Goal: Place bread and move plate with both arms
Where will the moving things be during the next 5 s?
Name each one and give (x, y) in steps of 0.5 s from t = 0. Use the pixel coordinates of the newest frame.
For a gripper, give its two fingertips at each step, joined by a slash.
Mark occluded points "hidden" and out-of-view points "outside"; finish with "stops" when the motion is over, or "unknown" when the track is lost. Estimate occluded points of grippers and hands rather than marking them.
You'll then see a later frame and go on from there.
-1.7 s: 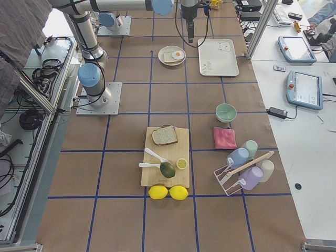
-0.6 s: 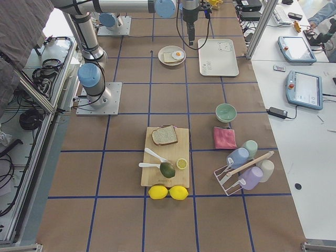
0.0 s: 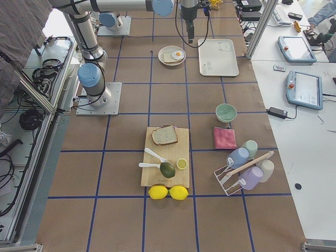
robot's right gripper: (189, 32)/(191, 43) (190, 34)/(192, 45) (192, 47)/(194, 58) (184, 81)/(187, 94) (173, 110)/(175, 125) (171, 126)/(173, 139) (172, 132)/(174, 143) (170, 135)/(171, 145) (169, 137)/(170, 146) (168, 140)/(169, 143) (169, 142)/(169, 142)

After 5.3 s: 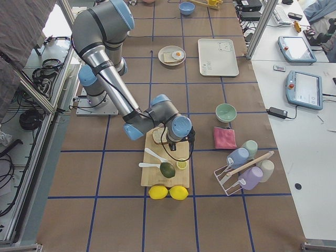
brown-crusted bread slice: (165, 135) (169, 124) (171, 100) (174, 68) (175, 47) (173, 51) (171, 53) stops
robot's left gripper: outside outside outside outside outside outside outside outside outside outside/(174, 1) (173, 12)/(177, 17)
robot's right gripper: (169, 141)/(169, 141) (172, 128)/(172, 128) (180, 100)/(180, 100) (185, 60)/(185, 60) (176, 45)/(176, 45) (173, 49)/(173, 49) (173, 52)/(174, 52) (179, 49)/(181, 59) (191, 37)/(194, 48) (187, 35)/(189, 45) (188, 33)/(189, 43)

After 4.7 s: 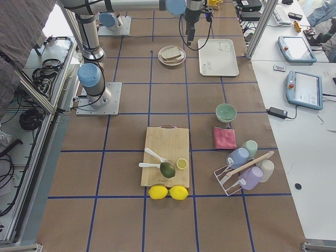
brown-crusted bread slice: (171, 53) (171, 53) (171, 53) (171, 53) (171, 53) (171, 53) (171, 53) (171, 53) (170, 53) (175, 50) (182, 45)
round cream plate: (172, 56) (172, 56) (172, 56) (172, 56) (172, 56) (172, 56) (172, 56) (172, 56) (171, 56) (176, 52) (183, 48)
pale bread slice: (171, 57) (171, 57) (171, 57) (171, 57) (171, 57) (171, 57) (171, 57) (171, 57) (170, 57) (175, 54) (182, 49)
robot's left gripper: (172, 1)/(175, 6) (172, 18)/(176, 23) (168, 31)/(171, 35) (166, 40)/(168, 45) (164, 45)/(166, 49) (165, 46)/(166, 49) (166, 45)/(167, 48) (165, 46)/(167, 49) (166, 48)/(166, 48) (171, 44)/(171, 44) (176, 40)/(176, 41)

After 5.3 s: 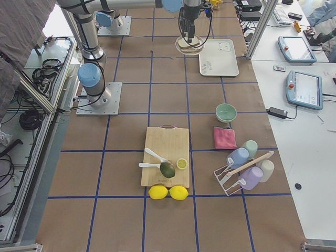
brown-crusted bread slice: (188, 42) (201, 43) (210, 46) (215, 50) (214, 52) stops
round cream plate: (190, 45) (202, 46) (211, 49) (216, 53) (216, 54) stops
pale bread slice: (189, 46) (202, 47) (210, 50) (216, 55) (215, 56) stops
robot's left gripper: (184, 36)/(184, 36) (197, 36)/(197, 36) (207, 41)/(207, 41) (210, 46)/(211, 46) (208, 47)/(209, 48) (207, 37)/(211, 41) (204, 18)/(207, 24) (193, 8)/(196, 14) (183, 5)/(185, 11) outside/(180, 6) outside/(177, 3)

